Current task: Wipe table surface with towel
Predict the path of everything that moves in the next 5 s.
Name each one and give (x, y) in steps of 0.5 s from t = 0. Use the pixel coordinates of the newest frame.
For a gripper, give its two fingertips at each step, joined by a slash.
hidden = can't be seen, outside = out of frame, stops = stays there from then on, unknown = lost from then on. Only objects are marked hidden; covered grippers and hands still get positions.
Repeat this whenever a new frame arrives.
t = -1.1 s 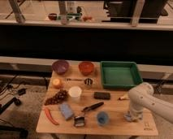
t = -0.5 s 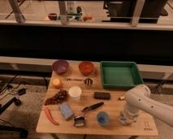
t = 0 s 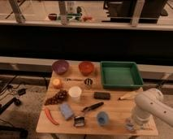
blue-gray towel: (132, 125) (137, 125) (137, 121) (135, 118) (133, 119) (130, 122) (128, 126) (127, 125) (126, 123) stops
robot's right gripper: (134, 125)/(133, 123) (141, 126)/(140, 124) (138, 121)/(137, 119) (135, 117)/(134, 116) (132, 119)/(131, 117) (128, 125)/(127, 123) (129, 127)/(128, 124) (129, 127)/(128, 125) (128, 124)/(127, 122) (127, 123)/(126, 121) (128, 123)/(127, 121)

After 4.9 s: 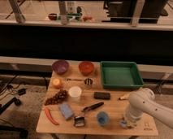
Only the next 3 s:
robot's right gripper: (128, 123)/(127, 121) (128, 123)/(127, 121) (130, 126)/(125, 117) (132, 130)/(124, 113) stops

